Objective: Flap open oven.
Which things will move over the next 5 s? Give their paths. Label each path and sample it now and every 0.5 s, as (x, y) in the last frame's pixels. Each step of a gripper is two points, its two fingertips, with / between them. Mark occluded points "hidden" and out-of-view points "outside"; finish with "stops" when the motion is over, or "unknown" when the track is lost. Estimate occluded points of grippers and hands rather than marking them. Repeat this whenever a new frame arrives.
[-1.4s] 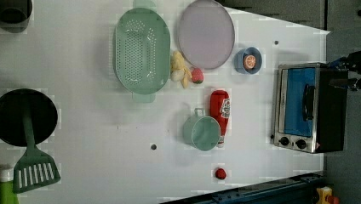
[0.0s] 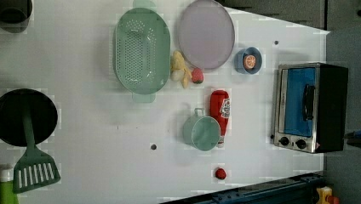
blue oven door with black handle: (300, 101) (300, 101) (300, 101) (300, 101) (300, 101) (300, 101) (297, 101) (286, 101) (274, 100) (268, 100) (267, 100)
robot gripper: (345, 137)/(345, 134) outside (352, 121)/(352, 119) (331, 109)/(331, 106) (323, 108)/(323, 105) (315, 107)/(315, 104) (304, 107)/(304, 103) (285, 107)/(285, 103) (265, 107)/(265, 104) (258, 106)/(258, 103) (259, 92)/(259, 88)

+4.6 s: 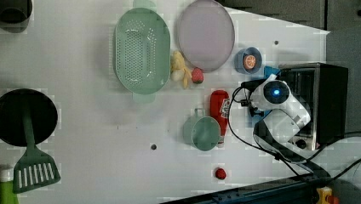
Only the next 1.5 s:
robot gripper: (258, 106)/(258, 103) (259, 90)/(259, 86) (309, 87)/(309, 84) outside

